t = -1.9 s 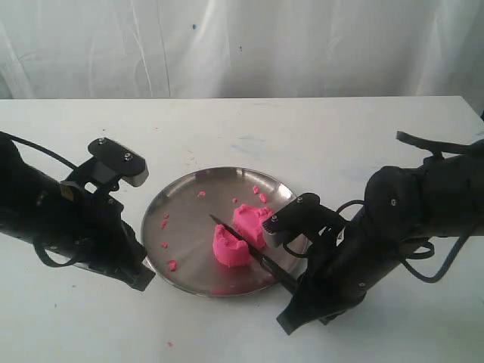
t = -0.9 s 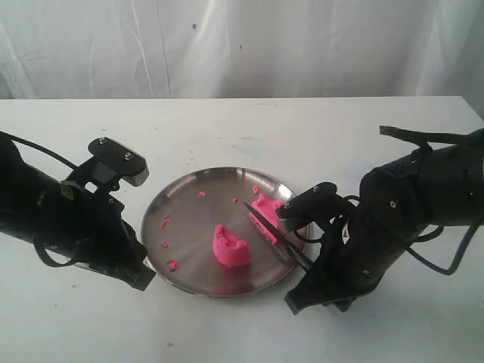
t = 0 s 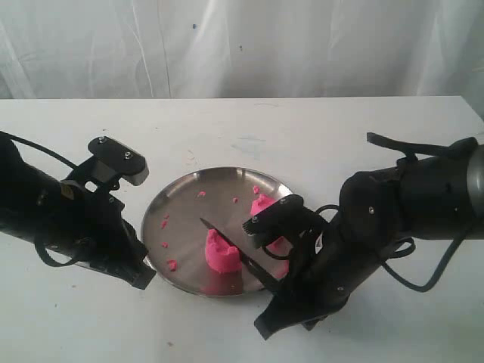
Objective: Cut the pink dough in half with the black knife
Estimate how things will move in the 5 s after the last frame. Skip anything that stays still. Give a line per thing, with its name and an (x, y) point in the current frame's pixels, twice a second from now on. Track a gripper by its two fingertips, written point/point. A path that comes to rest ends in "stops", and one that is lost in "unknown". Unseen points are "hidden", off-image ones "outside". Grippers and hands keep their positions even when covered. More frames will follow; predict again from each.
black knife: (248, 261) (240, 237) (232, 212) (189, 184) (163, 210) (165, 216) (158, 229) stops
robot's left gripper: (141, 253)/(144, 254) (142, 253)/(144, 255) (109, 219)/(111, 221) (100, 206)/(102, 209) (101, 206)/(102, 208) (100, 206)/(103, 208) (100, 206)/(103, 208) (93, 216)/(95, 219) (88, 224)/(90, 226) (84, 228)/(87, 230) (86, 227)/(88, 230)
robot's right gripper: (285, 318)/(296, 309) (279, 306)/(290, 297) (288, 272)/(300, 263) (184, 224)/(198, 229) (137, 260)/(151, 266) (152, 253)/(164, 258) (147, 255)/(172, 266) (157, 193)/(183, 205) (436, 144)/(443, 141) outside outside

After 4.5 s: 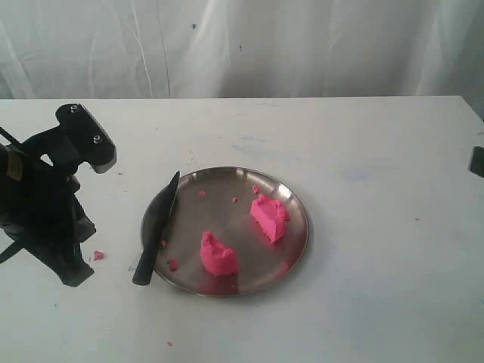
robot's left gripper: (84, 228)/(87, 230) (86, 227)/(88, 230) (89, 224)/(91, 226) (90, 222)/(93, 224) (91, 221)/(93, 223) (91, 220)/(93, 223) outside outside outside outside outside

